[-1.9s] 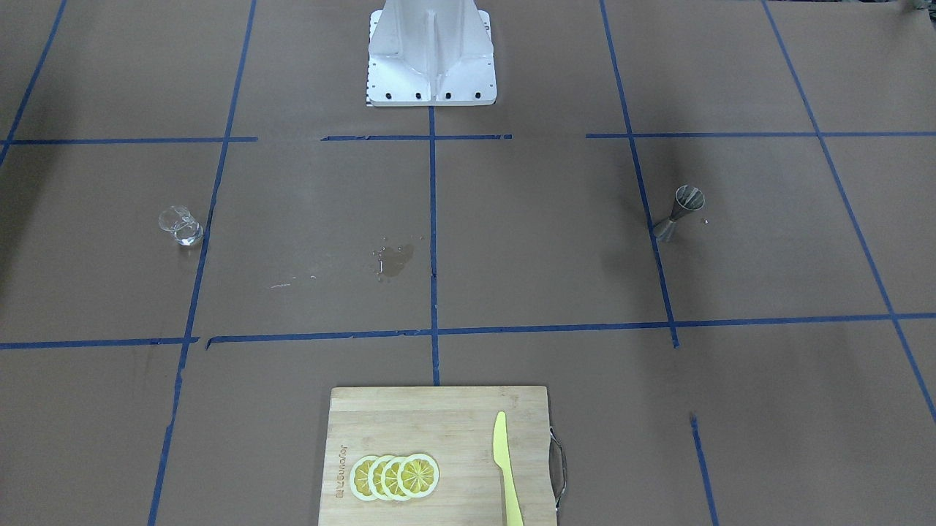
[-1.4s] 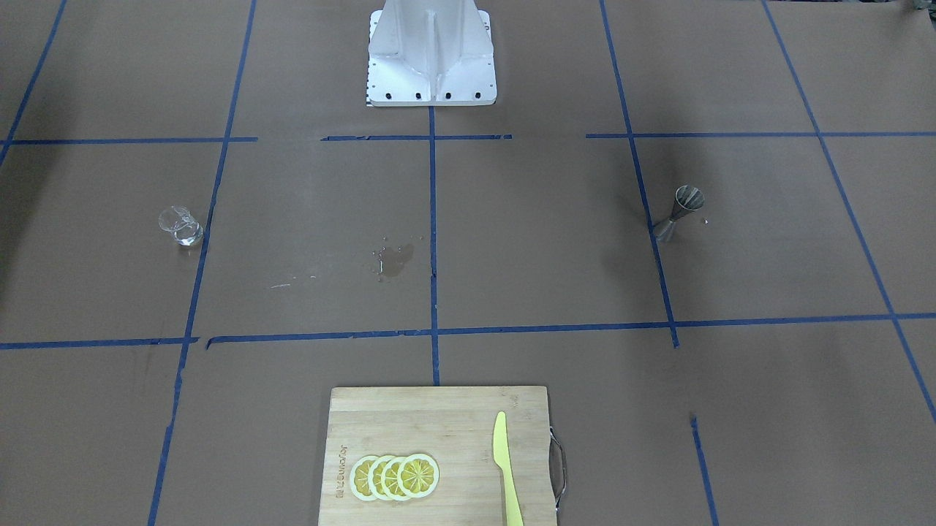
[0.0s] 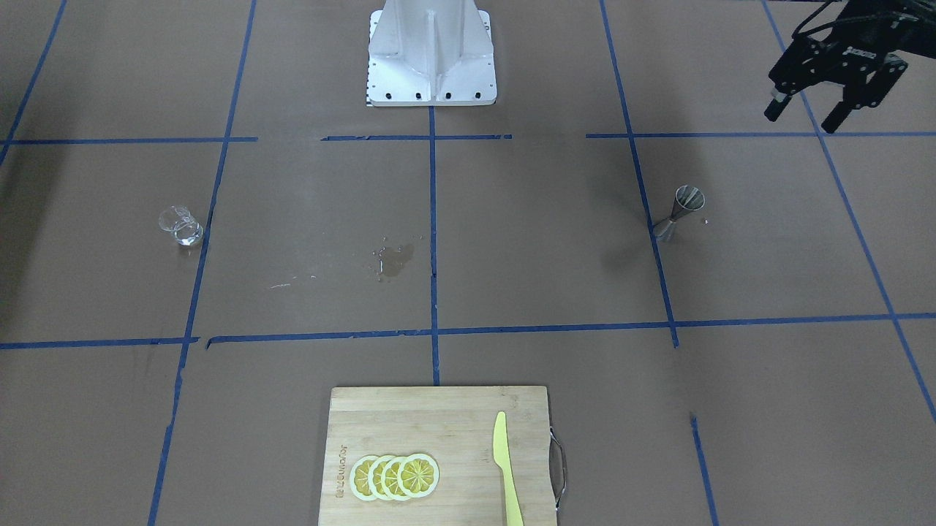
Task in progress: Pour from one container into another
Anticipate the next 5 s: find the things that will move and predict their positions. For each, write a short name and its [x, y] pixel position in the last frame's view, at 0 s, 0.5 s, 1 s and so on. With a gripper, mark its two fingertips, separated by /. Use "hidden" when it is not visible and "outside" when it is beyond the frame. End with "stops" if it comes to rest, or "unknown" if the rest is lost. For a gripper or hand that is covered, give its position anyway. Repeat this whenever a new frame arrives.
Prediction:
robot's left gripper: [822, 132]/[769, 120] [748, 139]/[700, 133] [705, 137]/[660, 139] [667, 135]/[625, 147] [660, 155]/[622, 171] [691, 169]/[652, 184] [691, 179]/[651, 193] [692, 186]/[650, 199] [691, 201]/[646, 212] [696, 207]/[651, 218] [696, 217]/[654, 228]
robot's right gripper: outside outside outside outside outside [48, 132]/outside [89, 121]/[30, 119] [104, 114]/[43, 113] [110, 110]/[49, 113] [132, 115]/[71, 118] [140, 116]/[79, 119]

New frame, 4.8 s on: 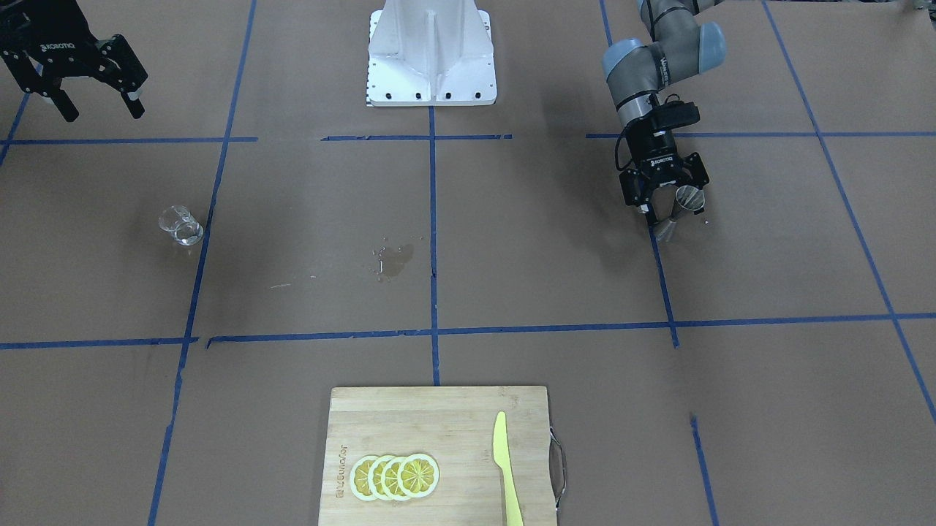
steel jigger: [680, 213] [673, 207] [666, 200] [655, 196] [643, 192] [632, 188] [612, 181] [592, 175] [579, 176] stops
robot's left gripper: [699, 214]/[655, 225] [686, 229]/[665, 234] [673, 226]/[663, 227] [659, 209]/[647, 210] [643, 210]/[630, 210] [631, 211]/[618, 211] [615, 207]/[603, 205] [584, 199]/[571, 195] [576, 201]/[564, 197] stops
robot's right gripper: [138, 116]/[77, 119] [144, 115]/[83, 119] [150, 117]/[90, 121] [167, 135]/[107, 139] [183, 163]/[126, 168] [178, 186]/[123, 193] [188, 202]/[133, 208] [204, 215]/[151, 221] [208, 223]/[155, 228] [205, 226]/[152, 231] [211, 228]/[161, 232]

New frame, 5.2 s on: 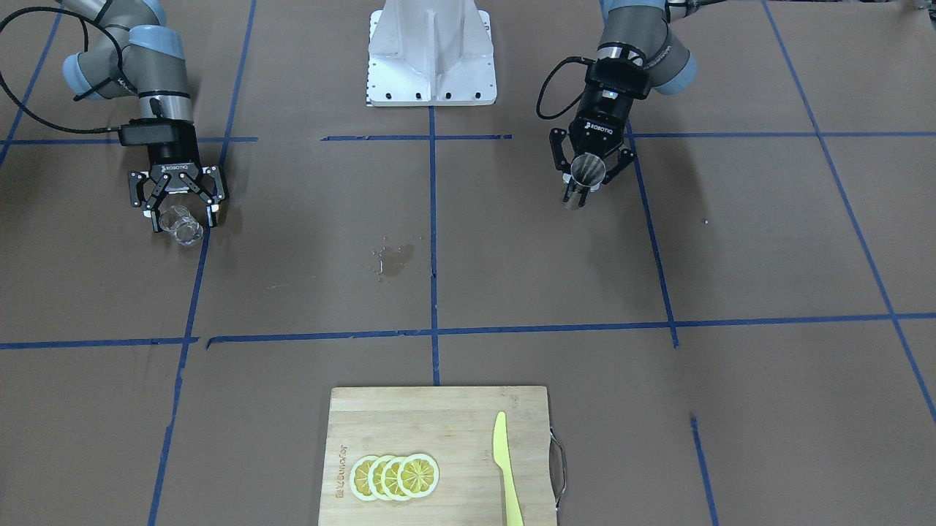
clear glass cup: [181, 226] [181, 228] [180, 229] [199, 224] [236, 214] [274, 204] [313, 193] [344, 185] [362, 181] [368, 180] [374, 178]
steel jigger: [582, 180] [582, 181] [582, 182] [561, 179] [520, 173] [480, 167] [458, 171] [442, 177] [431, 181] [425, 182] [423, 183]
robot's left gripper: [579, 206]/[567, 202] [580, 206]/[568, 202] [581, 208]/[568, 204] [563, 209]/[551, 205] [515, 202]/[504, 198] [479, 193]/[469, 188] [454, 192]/[444, 186] [439, 197]/[430, 190] [430, 207]/[421, 200] [422, 206]/[413, 199] [420, 207]/[412, 200]
robot's right gripper: [212, 228]/[162, 233] [207, 232]/[165, 236] [197, 241]/[169, 244] [206, 239]/[176, 243] [250, 232]/[219, 239] [296, 214]/[265, 224] [351, 196]/[321, 208] [367, 191]/[341, 203] [373, 190]/[350, 201] [374, 192]/[353, 203] [381, 188]/[362, 198]

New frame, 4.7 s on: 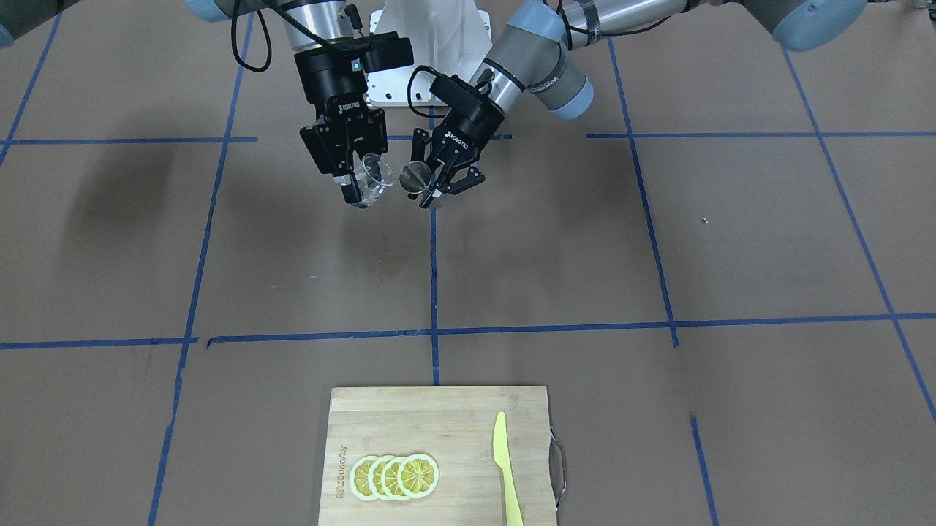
clear glass cup: [370, 180] [376, 176] [382, 173] [386, 170] [388, 169] [390, 167] [388, 167] [385, 168] [386, 166] [389, 163] [394, 161]
robot's right gripper: [376, 191]/[355, 202] [384, 185]/[365, 195] [390, 181]/[373, 189] [390, 181]/[376, 187] [394, 177]/[384, 181] [393, 176]/[386, 178] [385, 181]/[380, 181] [382, 182]/[378, 181] [383, 180]/[380, 178] [386, 177]/[383, 175] [392, 175]/[385, 172]

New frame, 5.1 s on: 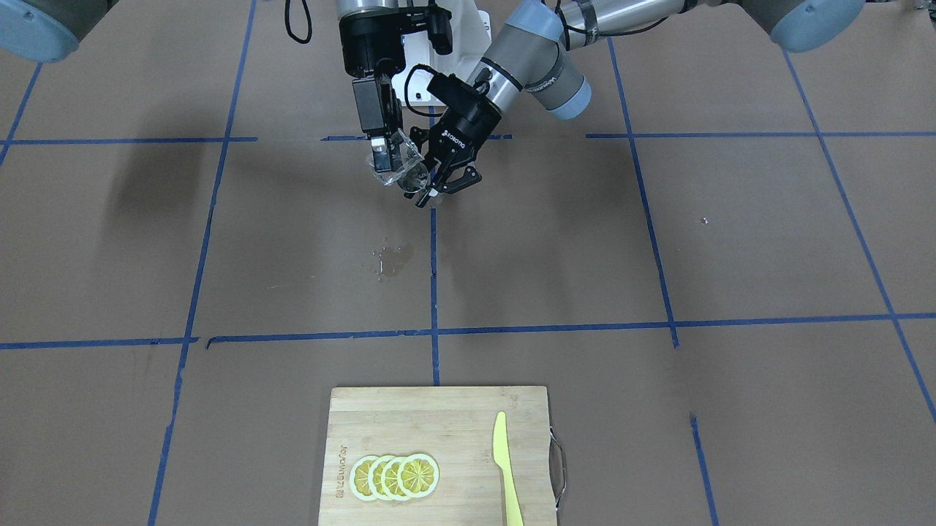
clear glass cup: [395, 161] [385, 166] [332, 178] [252, 194] [180, 209] [157, 223] [139, 235] [141, 244] [143, 252] stops
steel jigger: [420, 183] [420, 181] [459, 185] [522, 194] [587, 202] [662, 207] [722, 211] [722, 214] [722, 217] [714, 220] [702, 223]
robot's left gripper: [417, 206]/[408, 198] [416, 204]/[407, 197] [419, 208]/[410, 200] [468, 215]/[457, 208] [583, 225]/[571, 220] [669, 226]/[657, 224] [732, 241]/[720, 241] [752, 247]/[741, 249] [732, 241]/[721, 242] [702, 243]/[691, 244] [693, 243]/[682, 244]
robot's right gripper: [393, 174]/[385, 172] [394, 178]/[375, 177] [345, 202]/[312, 205] [261, 224]/[219, 227] [198, 226]/[159, 225] [170, 235]/[135, 231] [160, 251]/[129, 251] [163, 264]/[132, 266] stops

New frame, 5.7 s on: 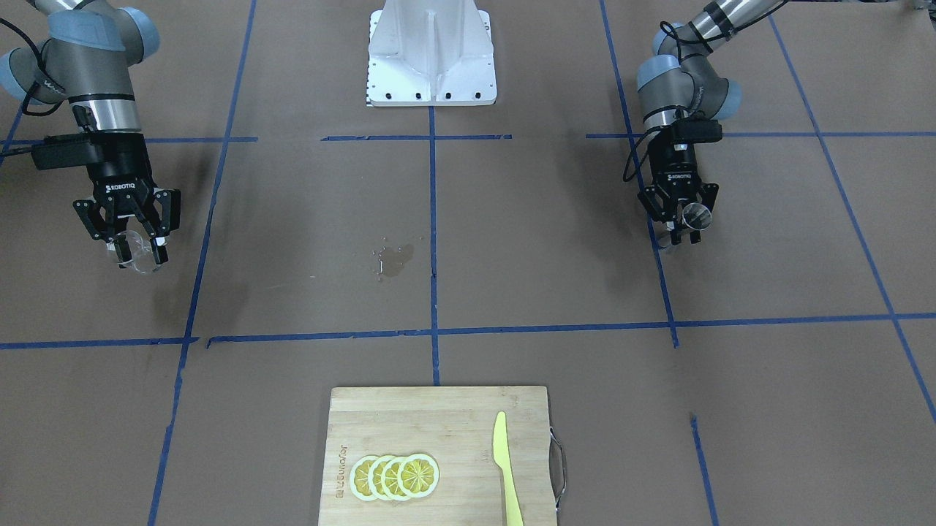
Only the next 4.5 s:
clear glass cup: [136, 251] [139, 250] [142, 248] [144, 248] [145, 248] [153, 246] [170, 241] stops
robot's left gripper: [694, 243]/[679, 244] [694, 242]/[672, 243] [704, 233]/[659, 235] [714, 220]/[663, 219] [707, 202]/[659, 196] [703, 187]/[656, 177] [703, 182]/[655, 171] [710, 180]/[660, 168] stops
robot's right gripper: [161, 264]/[130, 267] [159, 265]/[128, 267] [165, 262]/[134, 264] [167, 261]/[136, 263] [164, 262]/[133, 264] [169, 262]/[139, 263] [187, 253]/[158, 254] [193, 252]/[165, 253] [193, 253]/[164, 254] [202, 250]/[155, 251]

